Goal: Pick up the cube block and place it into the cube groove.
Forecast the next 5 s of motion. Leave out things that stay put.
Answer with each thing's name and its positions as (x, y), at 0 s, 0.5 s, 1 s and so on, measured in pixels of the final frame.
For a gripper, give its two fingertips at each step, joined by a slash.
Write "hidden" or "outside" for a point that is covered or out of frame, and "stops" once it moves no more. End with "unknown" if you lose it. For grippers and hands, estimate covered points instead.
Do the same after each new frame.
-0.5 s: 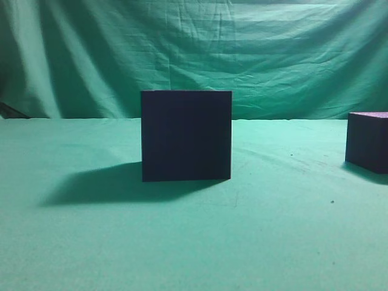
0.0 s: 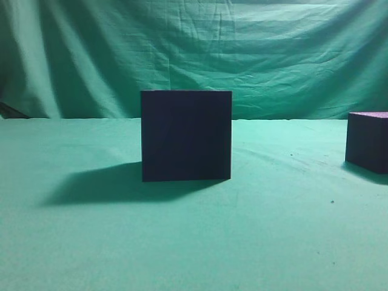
small purple cube: (377, 141) (377, 141) (377, 141) (377, 141) (377, 141) (377, 141) (375, 137) (331, 60) (187, 25) (178, 36) (187, 63)
purple robot gripper: outside outside outside outside outside (350, 127)/(387, 127) (356, 130)/(387, 129) (304, 54)/(362, 62) (156, 7)/(217, 34) (146, 13)/(207, 43) (154, 49)/(214, 72)

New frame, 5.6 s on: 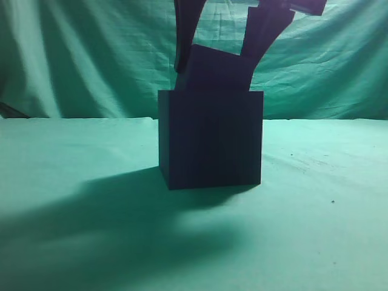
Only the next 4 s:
purple robot gripper: (178, 73)/(244, 81) (178, 72)/(257, 83) outside outside outside outside outside outside outside

